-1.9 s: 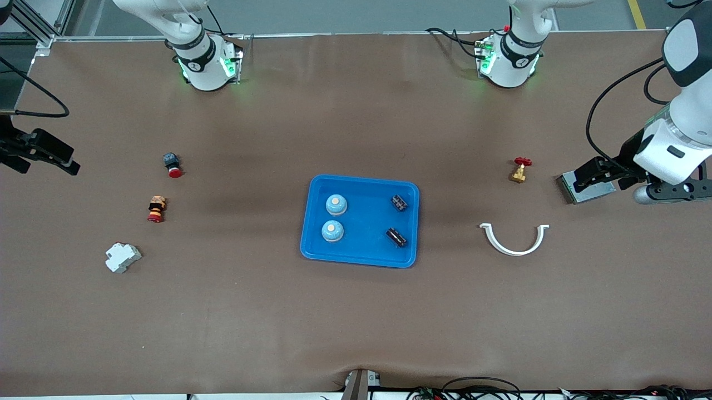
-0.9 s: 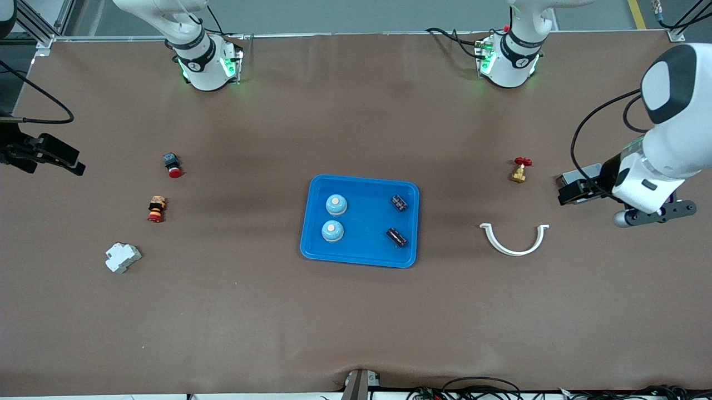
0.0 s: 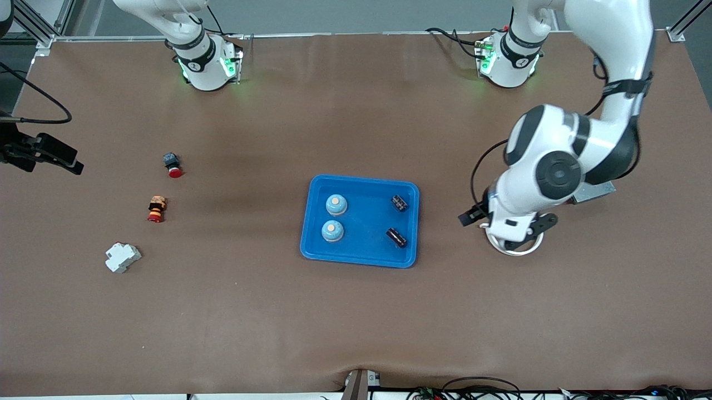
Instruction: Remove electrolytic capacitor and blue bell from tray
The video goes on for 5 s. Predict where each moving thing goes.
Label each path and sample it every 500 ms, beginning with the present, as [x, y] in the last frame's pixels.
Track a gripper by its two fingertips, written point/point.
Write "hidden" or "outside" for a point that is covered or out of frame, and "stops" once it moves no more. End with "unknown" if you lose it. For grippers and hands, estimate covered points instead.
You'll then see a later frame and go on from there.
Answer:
blue bell: [336, 204] [336, 204] [336, 204] [336, 204] [336, 204] [336, 204] [336, 204] [336, 204] [336, 204] [327, 206] [275, 218]
robot's left gripper: [466, 218]/[495, 200] [435, 230]/[458, 207] [414, 237]/[434, 213] [400, 247]/[419, 222] [393, 248]/[410, 224] [386, 248]/[404, 226] [385, 249]/[402, 227] [386, 250]/[402, 228] [385, 252]/[402, 230] [388, 248]/[397, 237] [389, 247]/[395, 239]
robot's right gripper: [36, 168]/[80, 171] [104, 171]/[142, 176] [207, 190]/[239, 198] [271, 201]/[299, 212] [301, 203]/[327, 215] [312, 201]/[337, 214] [318, 203]/[342, 216] [323, 201]/[346, 215] [331, 199]/[348, 209] [331, 204]/[347, 213] [278, 214]/[297, 225]

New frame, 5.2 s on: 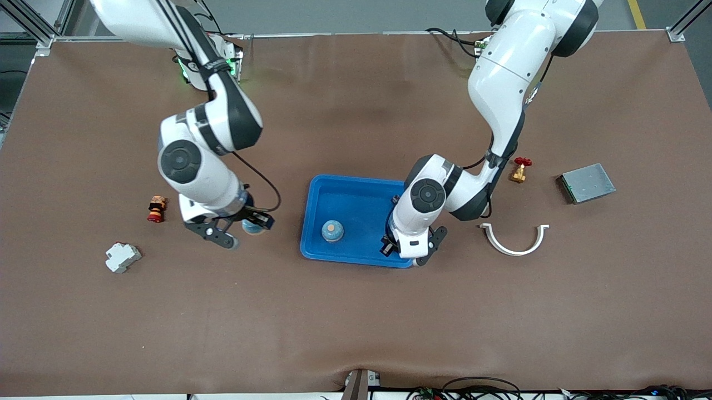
blue bell: [254, 223] [218, 217] [202, 219] [198, 217] [187, 222] [178, 225] [180, 226] stops
dark electrolytic capacitor: [393, 241] [408, 239] [438, 226] [477, 213] [500, 210] [512, 213] stops
robot's left gripper: [387, 249]/[394, 241] [404, 243]/[411, 235] [435, 230]/[445, 223] [471, 218]/[482, 214] [493, 215]/[505, 213] [508, 219]/[520, 217] stops
robot's right gripper: [248, 216]/[268, 225] [211, 211]/[231, 217] [194, 215]/[213, 219] [190, 212]/[209, 216] [180, 219]/[198, 222] [170, 221]/[188, 223] [168, 223]/[192, 226] [196, 218]/[223, 227] [250, 215]/[275, 231] [294, 224]/[316, 242] [316, 228]/[337, 246]

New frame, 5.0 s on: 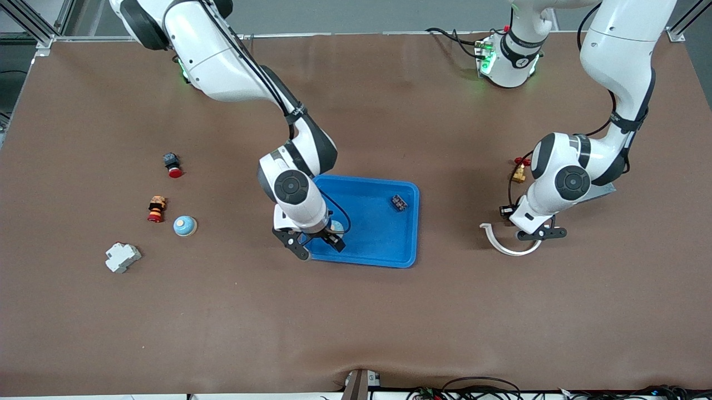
blue bell: [332, 231] [332, 231] [332, 231] [333, 231] [332, 231] [292, 222] [253, 226] [214, 230] [206, 232] [219, 231] [230, 229]
robot's left gripper: [507, 217]/[518, 216] [503, 217]/[522, 215] [500, 213]/[531, 210] [476, 205]/[508, 197] [413, 198]/[440, 181] [387, 213]/[407, 191] [387, 220]/[407, 199] [385, 222]/[405, 201] [384, 222]/[403, 202] [385, 220]/[400, 205] [389, 217]/[396, 209]
robot's right gripper: [315, 228]/[337, 246] [325, 221]/[347, 239] [324, 222]/[346, 239] [327, 225]/[343, 238] [331, 222]/[346, 234] [272, 212]/[291, 223] [205, 220]/[225, 226] [183, 230]/[202, 233] [195, 231]/[213, 234] [209, 230]/[227, 233] [223, 224]/[241, 229]

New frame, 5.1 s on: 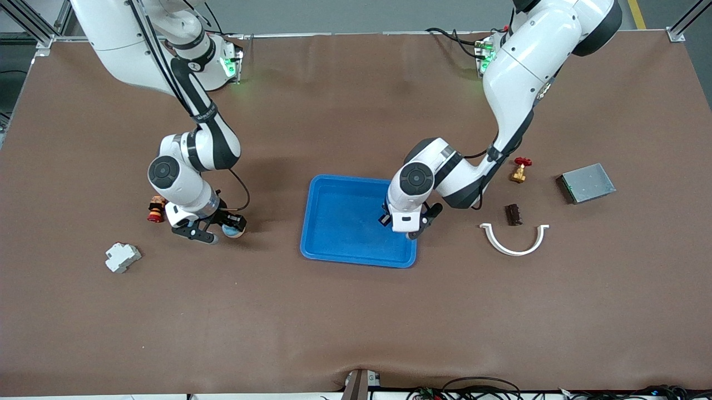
dark electrolytic capacitor: hidden [397, 216] [435, 219] [494, 234] [510, 250] [517, 266] [519, 269] stops
robot's left gripper: [389, 217]/[396, 209] [396, 221]/[403, 214] [434, 226]/[443, 219] [496, 243]/[506, 237] [511, 264]/[521, 259] [515, 275]/[524, 270] [514, 278]/[524, 273] [516, 281]/[525, 276] [514, 283]/[526, 276] [514, 289]/[540, 276] [564, 285]/[594, 276]
robot's right gripper: [223, 224]/[241, 229] [223, 224]/[241, 229] [225, 217]/[243, 221] [224, 212]/[241, 217] [220, 214]/[237, 219] [218, 217]/[236, 222] [219, 219]/[236, 223] [205, 215]/[233, 222] [141, 210]/[173, 220] [46, 164]/[83, 174] [3, 114]/[43, 121]

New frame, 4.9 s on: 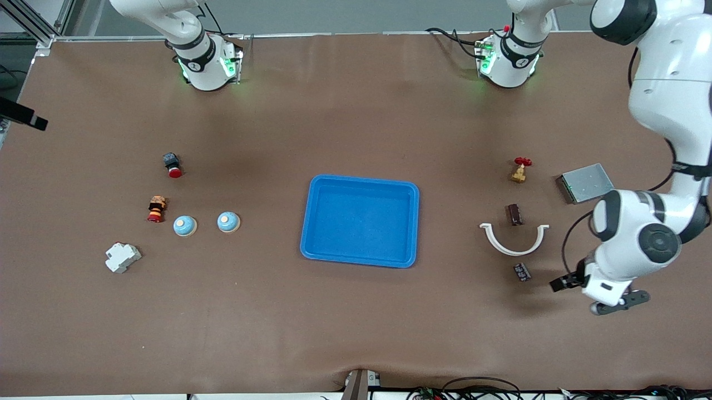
robot's left gripper: [554, 289]/[583, 279] [611, 254]/[646, 249] [628, 201]/[665, 199] [638, 182]/[675, 179] [631, 175]/[670, 172] [643, 184]/[678, 178] [623, 180]/[658, 171] [619, 178]/[660, 178] [600, 170]/[642, 171] [569, 173]/[611, 172] [580, 176]/[623, 174]
robot's right gripper: [7, 119]/[47, 127] [8, 112]/[49, 118] [15, 112]/[55, 117] [26, 120]/[66, 124] [27, 120]/[67, 124] [30, 123]/[70, 127] outside/[43, 134] outside/[30, 139] outside/[39, 145] outside/[48, 144] [14, 133]/[63, 137]

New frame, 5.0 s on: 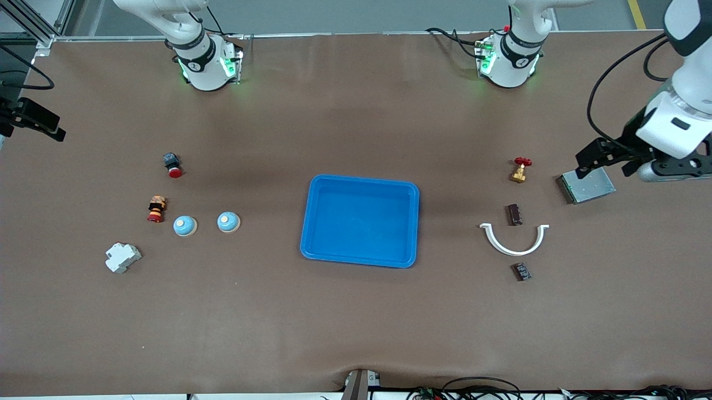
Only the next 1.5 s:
robot's left gripper: [579, 176]/[621, 174] [597, 178]/[641, 177] [590, 181]/[634, 181] [587, 172]/[632, 172]

